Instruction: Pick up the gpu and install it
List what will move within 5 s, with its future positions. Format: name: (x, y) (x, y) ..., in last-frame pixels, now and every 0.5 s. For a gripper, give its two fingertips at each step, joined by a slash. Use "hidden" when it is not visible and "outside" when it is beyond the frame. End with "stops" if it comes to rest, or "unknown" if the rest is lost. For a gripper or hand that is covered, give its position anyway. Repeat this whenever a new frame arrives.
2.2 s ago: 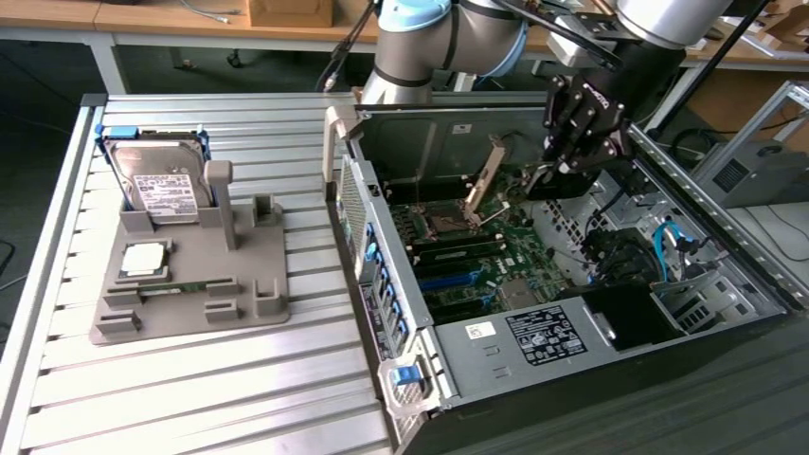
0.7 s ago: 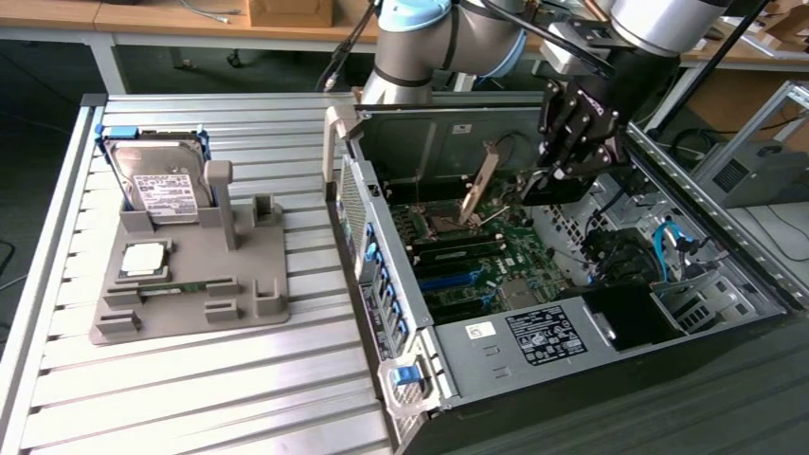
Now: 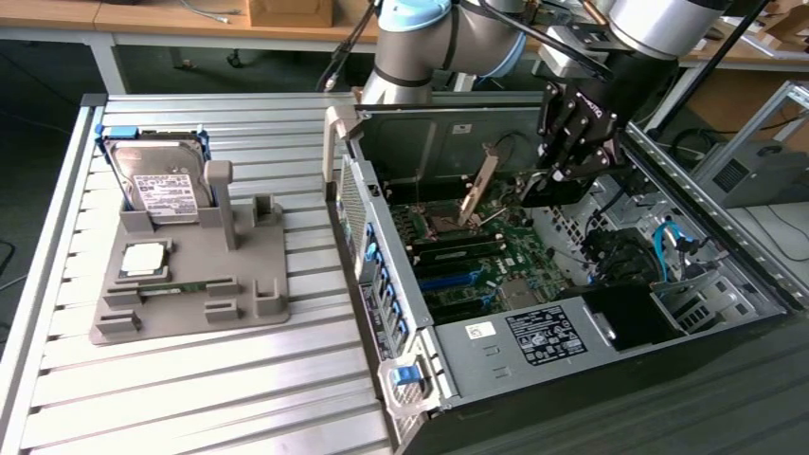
graphics card with metal bracket: (530, 181) (528, 183) (527, 185) (525, 186) (525, 187) (523, 189) (522, 190) (521, 192) stops
gripper: (538, 176)/(545, 187) (538, 178)/(544, 188) (536, 179)/(542, 190) (535, 181)/(542, 191) (535, 182)/(541, 192) (534, 183)/(540, 194) (533, 185)/(539, 196) (532, 187)/(538, 198) (530, 189)/(536, 200) stops

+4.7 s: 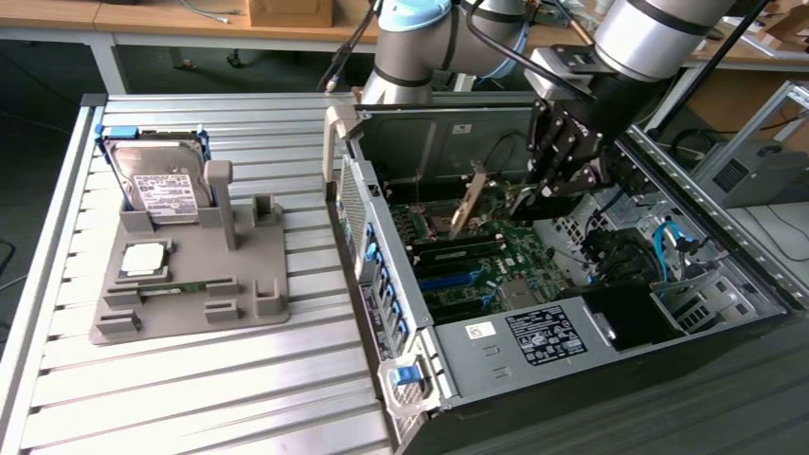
graphics card with metal bracket: (518, 196) (517, 197) (515, 198) (513, 199) (511, 200) (509, 201) (506, 203) (505, 204) (503, 205) stops
gripper: (528, 191)/(534, 202) (526, 192)/(532, 203) (525, 193)/(531, 204) (523, 193)/(529, 204) (520, 194)/(526, 205) (517, 195)/(523, 206) (516, 197)/(522, 208) (514, 199)/(520, 210) (513, 201)/(519, 212) stops

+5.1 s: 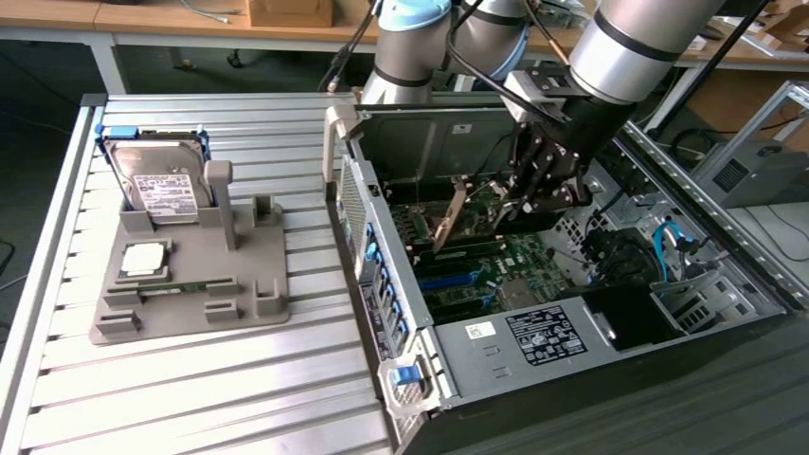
graphics card with metal bracket: (501, 210) (500, 212) (498, 213) (497, 214) (494, 215) (492, 216) (489, 217) (486, 218) (484, 219) stops
gripper: (510, 206)/(516, 217) (510, 207)/(515, 218) (509, 209)/(514, 220) (508, 211)/(513, 222) (507, 212)/(512, 223) (504, 214)/(509, 225) (501, 215)/(506, 226) (497, 216)/(503, 227) (494, 217)/(499, 228) stops

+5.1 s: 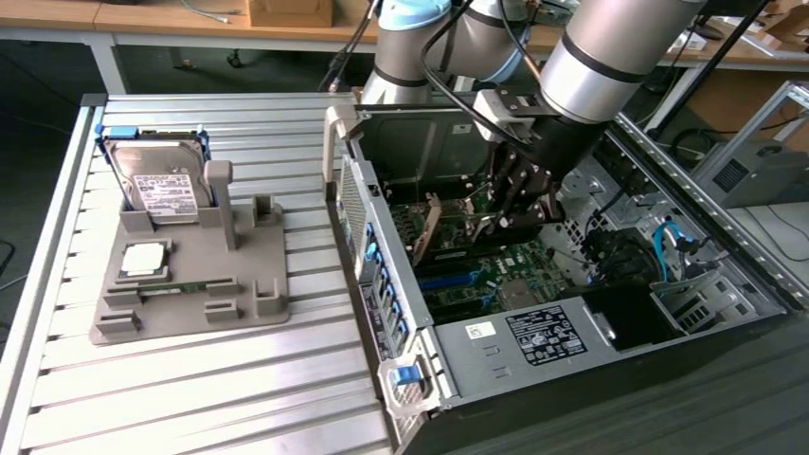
graphics card with metal bracket: (478, 221) (475, 223) (473, 224) (471, 225) (468, 227) (466, 228) (464, 229) (463, 230) stops
gripper: (488, 219)/(494, 230) (487, 220)/(492, 231) (484, 221)/(490, 232) (482, 222)/(487, 234) (479, 224)/(484, 235) (477, 225)/(482, 236) (475, 226)/(480, 237) (473, 227)/(478, 238) stops

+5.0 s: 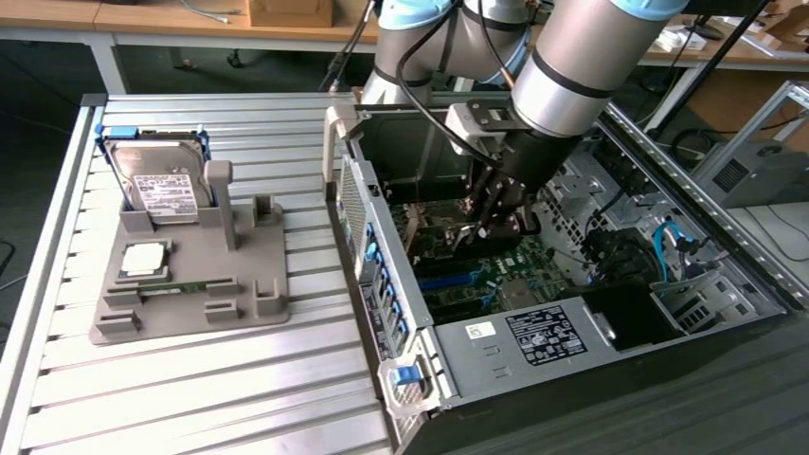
graphics card with metal bracket: (458, 233) (456, 233) (454, 233) (452, 234) (450, 235) (449, 236) (448, 237) (447, 238) stops

